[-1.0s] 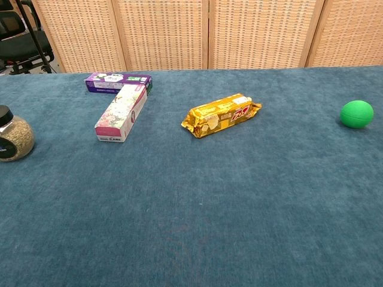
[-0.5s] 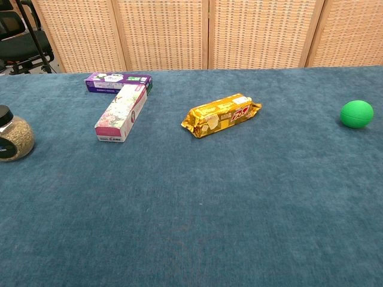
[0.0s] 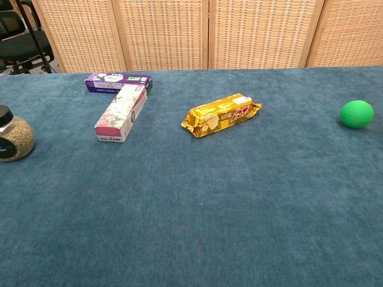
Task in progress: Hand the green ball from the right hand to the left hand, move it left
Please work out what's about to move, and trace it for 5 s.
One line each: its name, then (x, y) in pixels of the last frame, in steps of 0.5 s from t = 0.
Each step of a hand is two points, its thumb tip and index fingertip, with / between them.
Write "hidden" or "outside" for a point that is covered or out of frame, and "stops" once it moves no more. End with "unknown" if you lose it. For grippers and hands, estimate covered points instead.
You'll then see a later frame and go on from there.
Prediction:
green ball: (357, 114) (357, 114) (357, 114) (343, 105) (263, 94) (159, 155) (166, 167) (165, 173) (162, 177) stops
left robot hand: outside outside outside outside outside outside outside outside (28, 171)/(80, 83) (107, 200)/(157, 123) (143, 196)/(174, 157)
right robot hand: outside (379, 117)/(359, 73) (364, 126)/(350, 100) (347, 117)/(340, 91) (272, 111)/(257, 75) (166, 173)/(153, 136) (178, 180)/(148, 122) (294, 125)/(256, 40) outside outside outside

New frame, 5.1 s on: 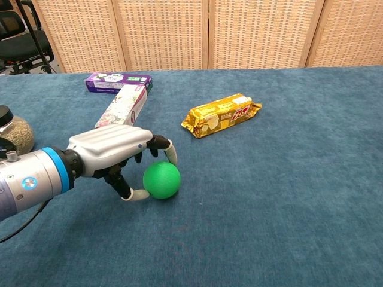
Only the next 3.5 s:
green ball: (162, 180) (143, 112) (50, 29) (24, 67) (5, 95) (11, 102) (12, 114) (12, 120)
left robot hand: (148, 194)/(175, 163) (129, 129)/(154, 94) (45, 42)/(56, 13) (19, 76)/(30, 54) (1, 103)/(11, 83) (4, 108)/(17, 90) (1, 115)/(16, 92) (3, 105)/(14, 75)

